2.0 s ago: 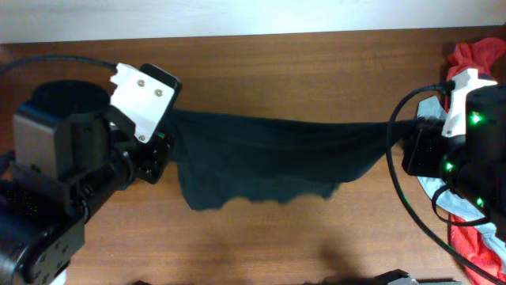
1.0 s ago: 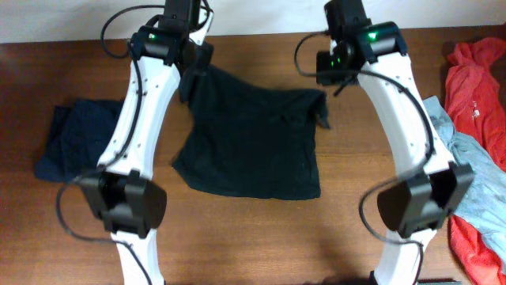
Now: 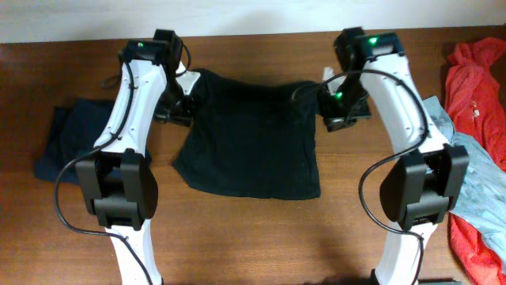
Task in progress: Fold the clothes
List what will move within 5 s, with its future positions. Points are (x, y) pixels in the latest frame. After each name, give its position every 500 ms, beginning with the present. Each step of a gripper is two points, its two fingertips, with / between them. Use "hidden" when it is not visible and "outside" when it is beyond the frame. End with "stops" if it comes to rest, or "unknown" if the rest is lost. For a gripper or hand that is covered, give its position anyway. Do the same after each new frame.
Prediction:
dark green t-shirt: (252, 136) (252, 136) (252, 136) (253, 136) (254, 136) (261, 142) (263, 143) (263, 143) (263, 143) (259, 153) (259, 153)
robot's left gripper: (189, 124)/(189, 124) (194, 165)/(194, 165) (184, 158)/(196, 160) (192, 168)/(200, 169) (192, 184)/(199, 184) (193, 203)/(193, 203) (185, 180)/(199, 180) (182, 171)/(204, 171) (198, 180)/(201, 180) (190, 197)/(191, 197) (184, 200)/(188, 199)
robot's right gripper: (328, 129)/(329, 129) (316, 170)/(317, 170) (305, 173)/(317, 169) (299, 176)/(319, 175) (311, 184)/(311, 184) (349, 210)/(350, 210) (319, 179)/(330, 178) (308, 186)/(316, 185) stops

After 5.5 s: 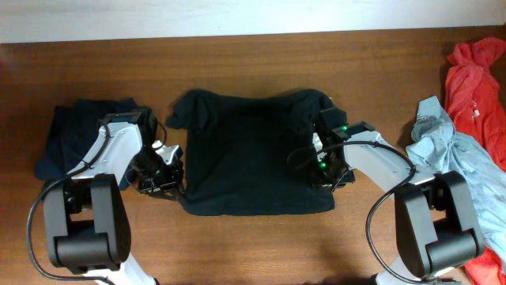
dark green t-shirt: (258, 154) (258, 154) (256, 159) (251, 164) (251, 164) (251, 164) (251, 164) (271, 172) (281, 176) stops
robot's left gripper: (177, 199)/(184, 198) (169, 194)/(186, 191) (190, 205)/(195, 204) (181, 214)/(187, 213) (178, 207)/(182, 205) (171, 151)/(174, 151) (167, 106)/(171, 107) (165, 105)/(172, 107) (179, 111)/(196, 118) (230, 141)/(237, 151) (230, 142)/(238, 154)
robot's right gripper: (317, 186)/(324, 186) (318, 186)/(324, 186) (318, 186)/(324, 186) (318, 186)/(324, 186) (324, 190)/(329, 190) (332, 179)/(334, 179) (316, 196)/(317, 196) (355, 201)/(356, 201) (383, 131)/(385, 131) (349, 132)/(355, 134) (349, 131)/(355, 133)

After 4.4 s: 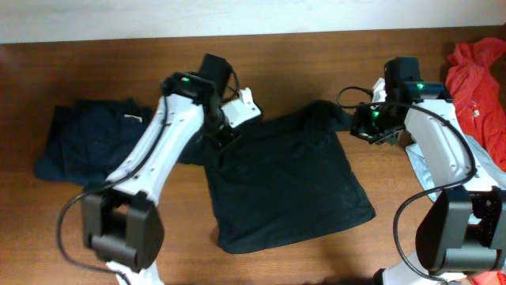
dark green t-shirt: (281, 176) (281, 176) (281, 176) (281, 176) (278, 172) (273, 166) (285, 168) (293, 169) stops
robot's left gripper: (228, 137)/(235, 147) (229, 141)/(236, 152) (236, 150)/(242, 161) (229, 147)/(229, 147) (217, 104)/(217, 104) (184, 71)/(189, 73) (156, 82)/(174, 87) (183, 106)/(197, 111) (235, 106)/(242, 115) (257, 105)/(266, 122) (259, 120)/(264, 131)
robot's right gripper: (350, 132)/(356, 134) (349, 131)/(354, 133) (349, 132)/(355, 134) (349, 141)/(355, 143) (334, 190)/(339, 191) (331, 194)/(336, 195) (340, 187)/(344, 189) (381, 121)/(387, 124) (363, 136)/(371, 139) (345, 178)/(352, 181) (342, 175)/(350, 178)

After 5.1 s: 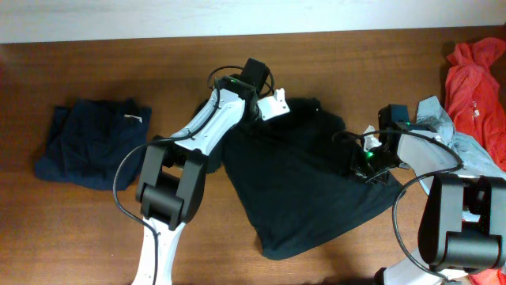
dark green t-shirt: (293, 169) (292, 167) (290, 165) (288, 163) (288, 162) (288, 162) (287, 162) (277, 159) (268, 153) (277, 150) (281, 149)
robot's left gripper: (260, 124)/(263, 131) (257, 114)/(257, 114) (248, 67)/(248, 68) (194, 42)/(220, 58) (194, 74)/(212, 85) (205, 96)/(211, 99) (203, 98)/(205, 99) (170, 101)/(171, 101) (162, 114)/(162, 114) (164, 92)/(177, 95) (202, 85)/(216, 92)
robot's right gripper: (342, 174)/(350, 178) (344, 176)/(351, 180) (346, 189)/(353, 192) (346, 188)/(352, 191) (345, 186)/(354, 190) (350, 167)/(359, 170) (351, 171)/(360, 174) (351, 171)/(360, 174) (349, 155)/(354, 156) (366, 129)/(370, 130) (384, 96)/(387, 97)

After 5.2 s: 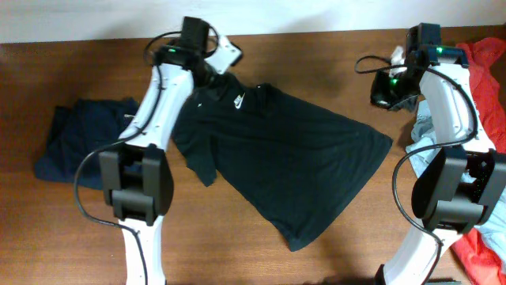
dark green t-shirt: (281, 149) (281, 149) (281, 148) (280, 147) (279, 146) (279, 146) (279, 146) (279, 146) (279, 146) (283, 151) (289, 157)
robot's left gripper: (220, 79)/(232, 88) (265, 99)/(274, 112) (267, 89)/(268, 91) (255, 41)/(264, 50) (204, 74)/(229, 89) (193, 98)/(218, 113) (150, 82)/(195, 107) (162, 76)/(205, 98) (171, 88)/(208, 102) (159, 87)/(196, 99) (157, 87)/(198, 100)
robot's right gripper: (369, 103)/(372, 104) (354, 112)/(357, 114) (355, 114)/(358, 115) (355, 118)/(358, 119) (358, 128)/(362, 129) (339, 134)/(343, 134) (361, 131)/(369, 130) (334, 166)/(340, 166) (317, 204)/(317, 204) (315, 211)/(315, 211) (361, 230)/(362, 230)

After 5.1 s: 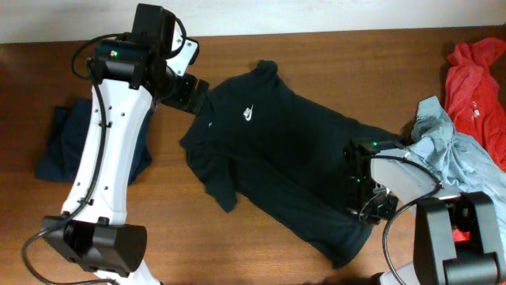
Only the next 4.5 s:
dark green t-shirt: (291, 159) (289, 160) (289, 160) (267, 148) (244, 135) (244, 135) (249, 131) (263, 127) (279, 124) (296, 121)
robot's left gripper: (157, 87)/(198, 100) (199, 84)/(200, 85) (222, 104)/(222, 104) (205, 96)/(205, 96) (162, 104)/(162, 104) (142, 64)/(156, 61) (132, 46)/(149, 44) (136, 52)/(153, 50) (162, 70)/(169, 70) (126, 76)/(150, 77)
robot's right gripper: (371, 226)/(371, 226) (353, 170)/(354, 170) (343, 166)/(343, 166) (343, 167)/(343, 167) (338, 154)/(339, 154) (320, 116)/(320, 116) (326, 109)/(326, 109) (376, 98)/(377, 98) (368, 89)/(370, 90) (401, 86)/(410, 88)

